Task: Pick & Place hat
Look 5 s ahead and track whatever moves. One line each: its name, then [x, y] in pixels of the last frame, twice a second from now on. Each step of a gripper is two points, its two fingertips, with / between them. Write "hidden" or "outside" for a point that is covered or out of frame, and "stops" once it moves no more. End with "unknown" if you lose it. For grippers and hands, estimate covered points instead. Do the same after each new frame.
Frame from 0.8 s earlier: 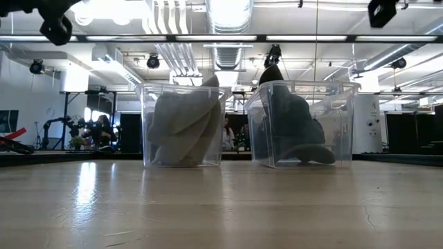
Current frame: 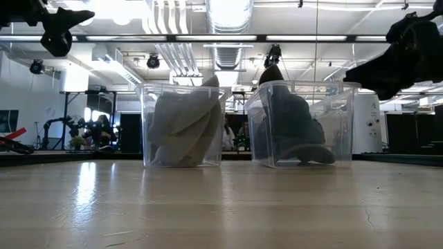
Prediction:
robot's left gripper: [90, 16]/outside [99, 45]/[94, 32] [105, 89]/[108, 82] [104, 99]/[107, 94] [104, 100]/[107, 95] [107, 83]/[104, 77] [103, 64]/[90, 55] stops
robot's right gripper: [345, 77]/[342, 82] [342, 63]/[342, 69] [339, 68]/[341, 74] stops

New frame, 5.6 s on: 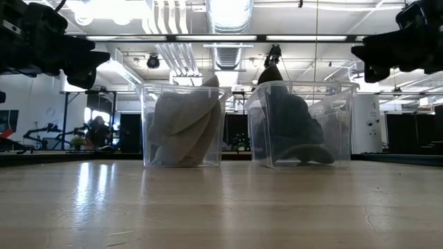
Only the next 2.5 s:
robot's right gripper: [362, 40]/[352, 48] [362, 53]/[352, 61] stops

